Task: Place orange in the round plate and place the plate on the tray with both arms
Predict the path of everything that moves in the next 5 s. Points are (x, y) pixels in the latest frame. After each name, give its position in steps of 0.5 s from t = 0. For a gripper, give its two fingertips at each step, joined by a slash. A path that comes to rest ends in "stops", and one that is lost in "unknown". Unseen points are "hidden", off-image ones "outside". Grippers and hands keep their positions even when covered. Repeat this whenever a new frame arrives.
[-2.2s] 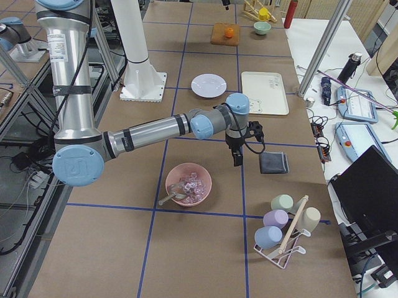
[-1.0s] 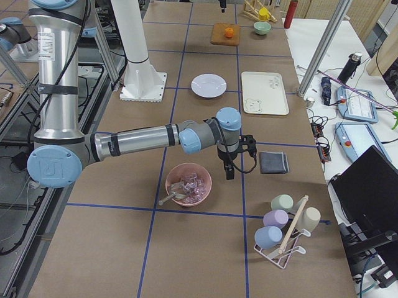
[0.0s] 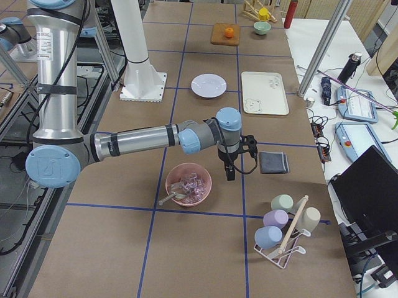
orange: (229, 32) (229, 32) (229, 32) (229, 32) (229, 32) (229, 32) (229, 32) (225, 45) (221, 58) (217, 72) (212, 83)
robot's left gripper: outside/(222, 4) outside/(221, 4) (227, 0)/(223, 5) (233, 14)/(231, 19) (234, 23)/(232, 29) (233, 28)/(231, 34) (230, 29)/(228, 34) (231, 32)/(231, 36) (227, 50)/(228, 55) (217, 70)/(219, 76) (212, 78)/(214, 84)
robot's right gripper: (226, 161)/(230, 179) (226, 157)/(229, 175) (226, 134)/(226, 150) (228, 127)/(228, 143) (229, 126)/(228, 142) stops

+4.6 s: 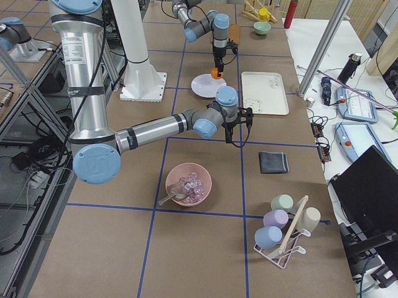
orange: (216, 73) (212, 84) (208, 85) (205, 84) hidden hidden (205, 84) (205, 84) (205, 84) (205, 83) (209, 80)
robot's left gripper: (217, 72)/(219, 78) (212, 78)/(214, 85) (211, 68)/(213, 76) (217, 53)/(219, 60) (226, 38)/(227, 45) (230, 32)/(230, 38) (230, 31)/(231, 37) stops
robot's right gripper: (230, 125)/(230, 141) (230, 124)/(230, 140) (231, 111)/(230, 127) (228, 94)/(224, 108) (222, 86)/(217, 99) (223, 83)/(217, 97) (221, 85)/(216, 99) (213, 86)/(208, 99) (211, 85)/(206, 99) (210, 87)/(207, 96) (209, 90)/(209, 92)

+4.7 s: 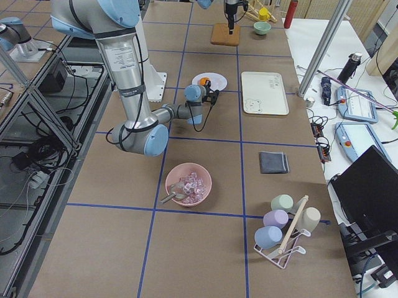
orange: (205, 83) (211, 79) (218, 76) (228, 72) (248, 70) (257, 76) (266, 82) (268, 85) (266, 87) stops
white round plate: (210, 83) (214, 80) (218, 77) (226, 74) (245, 71) (253, 76) (260, 82) (262, 85) (260, 88) stops
robot's left gripper: (230, 29)/(230, 35) (230, 28)/(230, 35) (230, 28)/(231, 34) (231, 27)/(232, 33) (231, 25)/(232, 32) (231, 22)/(232, 28) (231, 21)/(232, 28) (231, 21)/(233, 27) (231, 21)/(233, 27) (234, 18)/(235, 24) (240, 8)/(238, 15)
robot's right gripper: (210, 89)/(208, 94) (209, 90)/(209, 91) (213, 82)/(212, 83) (222, 78)/(222, 79) (240, 77)/(240, 78) (261, 81)/(261, 82) (260, 86)/(260, 86) (254, 86)/(253, 88) (247, 79)/(240, 90) (233, 74)/(227, 88) (239, 83)/(235, 98)

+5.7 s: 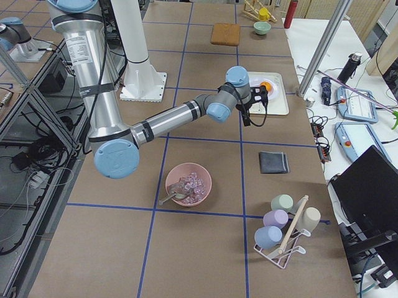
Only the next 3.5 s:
robot's right gripper: (245, 108)/(248, 125) (240, 135)/(244, 152) (236, 145)/(241, 163) (234, 146)/(240, 164) (234, 148)/(239, 166) (234, 151)/(239, 170) stops

